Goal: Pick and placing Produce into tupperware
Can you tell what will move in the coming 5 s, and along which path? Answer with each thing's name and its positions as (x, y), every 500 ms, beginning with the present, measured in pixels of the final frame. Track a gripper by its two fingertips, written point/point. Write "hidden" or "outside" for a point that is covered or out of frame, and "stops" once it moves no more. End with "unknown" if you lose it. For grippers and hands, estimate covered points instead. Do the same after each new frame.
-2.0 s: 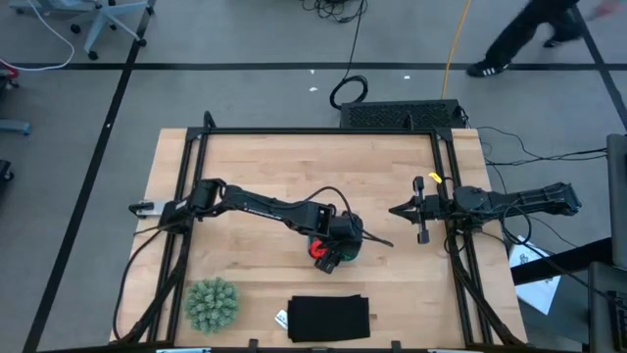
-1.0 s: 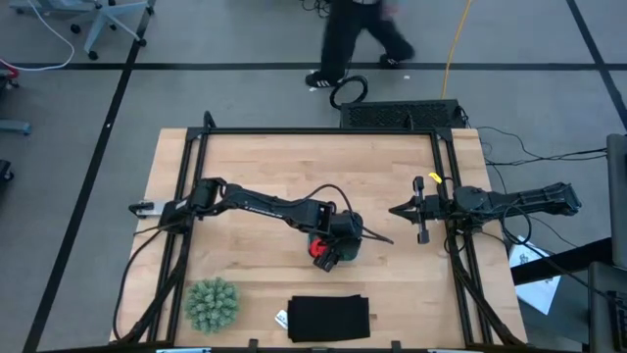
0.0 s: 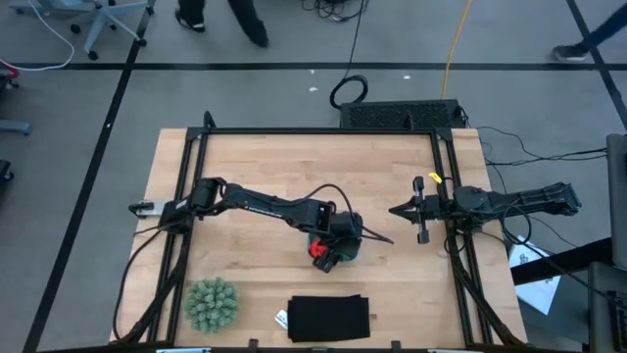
robot's left gripper: (352, 244)/(343, 260) (353, 243)/(342, 262) (344, 235)/(332, 254) (304, 215)/(304, 216) (286, 184)/(286, 184) (257, 175)/(257, 175) (231, 177)/(231, 177) (245, 196)/(245, 196) (247, 201)/(247, 201) (247, 205)/(247, 205) (241, 204)/(241, 204)
robot's right gripper: (390, 210)/(390, 210) (390, 210)/(390, 210) (390, 210)/(390, 210) (390, 209)/(390, 209) (391, 207)/(391, 207) (393, 203)/(393, 203) (401, 192)/(401, 192) (402, 199)/(402, 199) stops

